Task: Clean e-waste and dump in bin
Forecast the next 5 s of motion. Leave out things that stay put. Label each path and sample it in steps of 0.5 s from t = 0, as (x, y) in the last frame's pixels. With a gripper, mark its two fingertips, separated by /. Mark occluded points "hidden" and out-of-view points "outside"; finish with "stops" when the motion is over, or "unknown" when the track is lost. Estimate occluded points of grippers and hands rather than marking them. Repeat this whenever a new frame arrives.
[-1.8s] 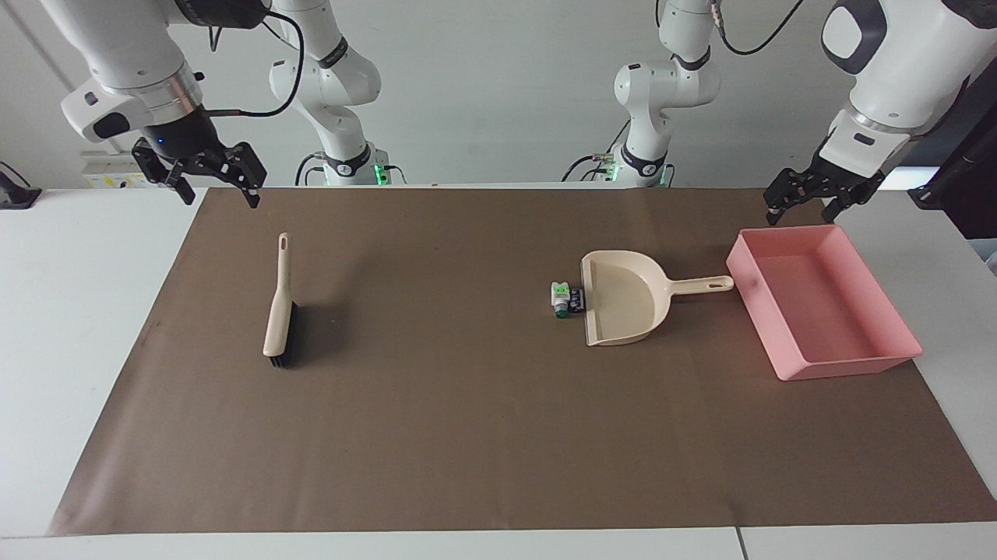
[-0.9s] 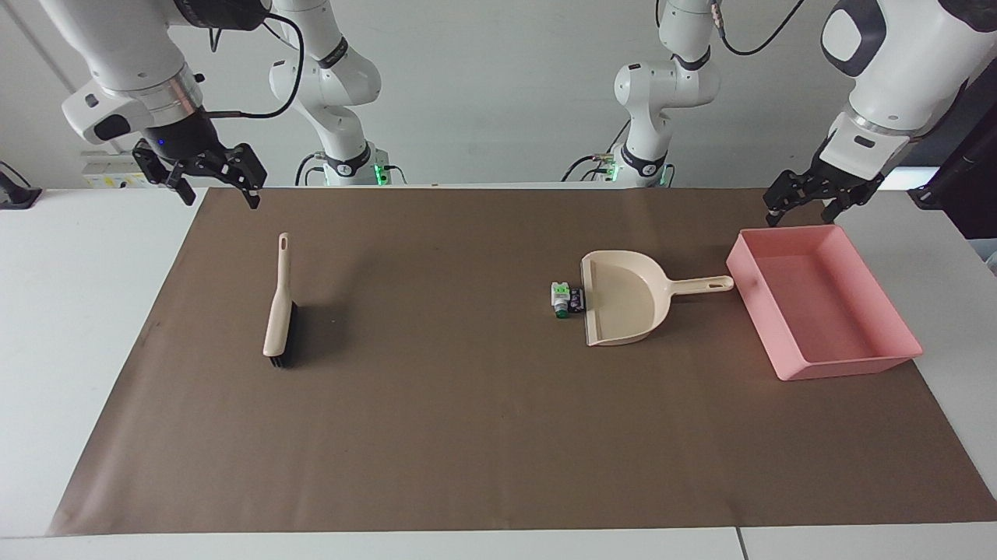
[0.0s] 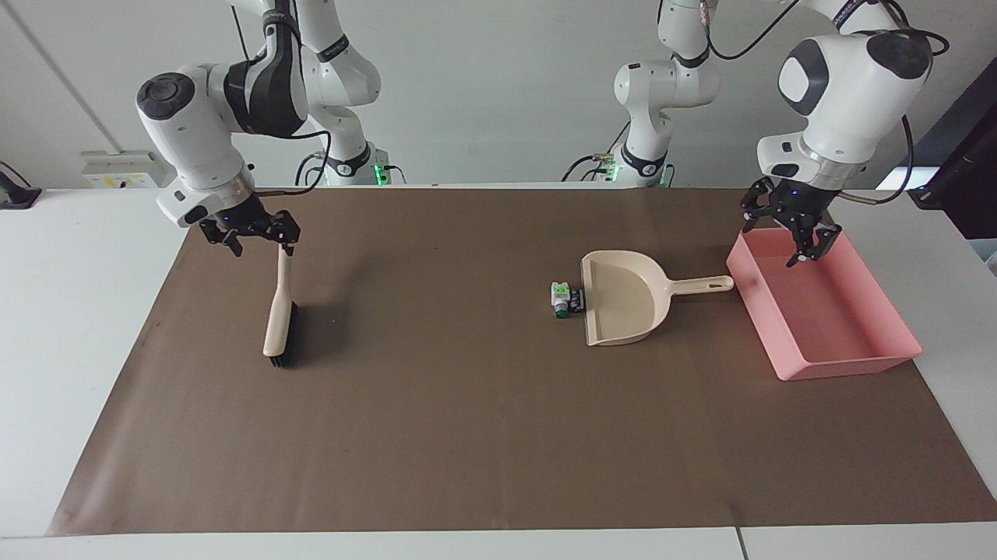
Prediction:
beige hand brush: (280, 311) (280, 311) (280, 311) (280, 311) (283, 311) (307, 306) (405, 286) (475, 278) (524, 279) (555, 283) (586, 274)
green and white push-button switch: (561, 299) (561, 299) (561, 299) (561, 299) (561, 299) (561, 299) (561, 299) (561, 299) (561, 299) (572, 297) (609, 299)
small black electronic part: (576, 300) (576, 300) (576, 300) (576, 300) (576, 300) (576, 300) (576, 300) (576, 300) (576, 300) (586, 300) (630, 300)
robot's left gripper: (751, 231)/(792, 262) (716, 248)/(737, 283) (687, 265)/(701, 299) (681, 269)/(692, 301) (680, 276)/(689, 299) (685, 286)/(690, 297) (702, 284)/(706, 295) (695, 280)/(700, 292) (685, 279)/(690, 290) stops
robot's right gripper: (241, 254)/(289, 253) (259, 273)/(301, 271) (263, 276)/(304, 274) (270, 277)/(300, 276) (281, 279)/(292, 278) (305, 270)/(317, 269) (403, 247)/(415, 247) (468, 243)/(479, 242) (520, 248)/(530, 248) (541, 254)/(551, 253) (580, 245)/(591, 243)

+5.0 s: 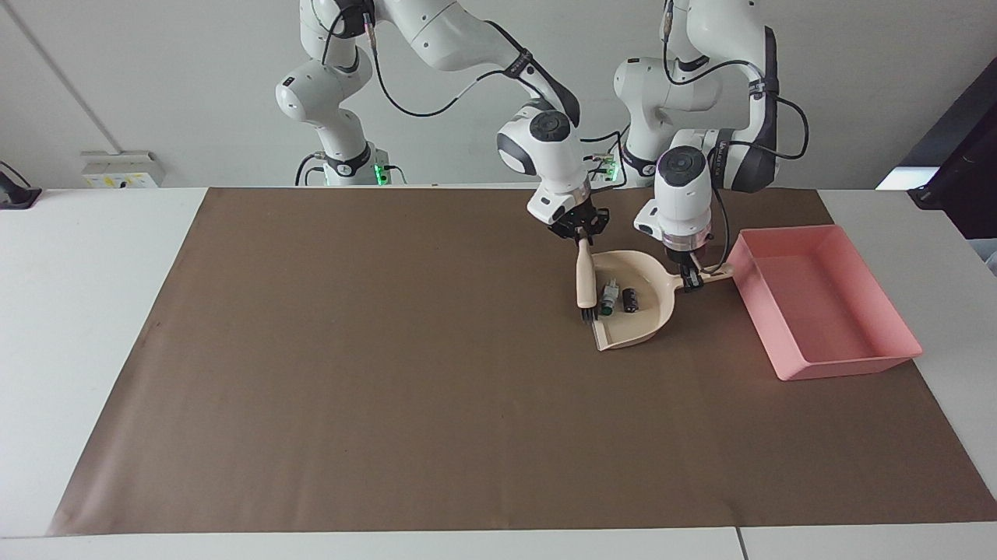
beige hand brush: (586, 274) (599, 275) (566, 268) (469, 298) (353, 325) (287, 325) (251, 330) (267, 327) (277, 324) stops
beige dustpan: (636, 297) (637, 299) (642, 297) (675, 291) (757, 283) (833, 280) (872, 286) (873, 285) (872, 275) (826, 271) (712, 287)
green and white push-button switch: (609, 299) (615, 302) (619, 299) (650, 293) (733, 285) (810, 283) (845, 289) hidden hidden hidden hidden
small black electronic part: (629, 300) (655, 302) (661, 302) (694, 298) (778, 287) (856, 281) (888, 286) (829, 308) (794, 320) stops
robot's left gripper: (685, 279)/(690, 290) (688, 282)/(693, 293) (689, 285)/(693, 297) (715, 279)/(721, 291) (809, 264)/(819, 277) (906, 246)/(919, 257) (936, 255)/(948, 268) (930, 263)/(938, 277) (965, 227)/(976, 240) (899, 237)/(910, 251) (765, 266)/(770, 279)
robot's right gripper: (580, 245)/(590, 244) (595, 244)/(606, 242) (578, 230)/(589, 229) (476, 263)/(488, 263) (354, 286)/(367, 286) (270, 280)/(283, 279) (257, 292)/(269, 292) (277, 291)/(288, 290) (279, 289)/(292, 289) (262, 287)/(302, 284) (221, 272)/(277, 268)

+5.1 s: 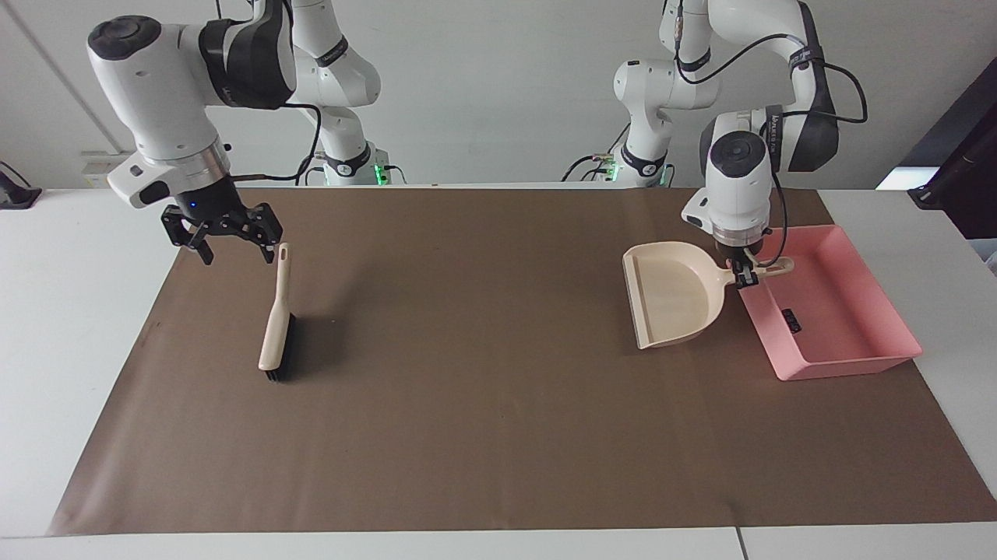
beige dustpan: (684, 291) (649, 291) (635, 291) stops
robot's left gripper: (740, 272)/(744, 285) (699, 277)/(702, 289) (685, 281)/(688, 292) (682, 279)/(686, 294) (721, 249)/(747, 278) (738, 243)/(783, 257) (750, 239)/(799, 242) (768, 220)/(817, 217) stops
robot's right gripper: (211, 260)/(268, 259) (189, 204)/(243, 214) (194, 199)/(248, 209) (195, 199)/(249, 208) stops

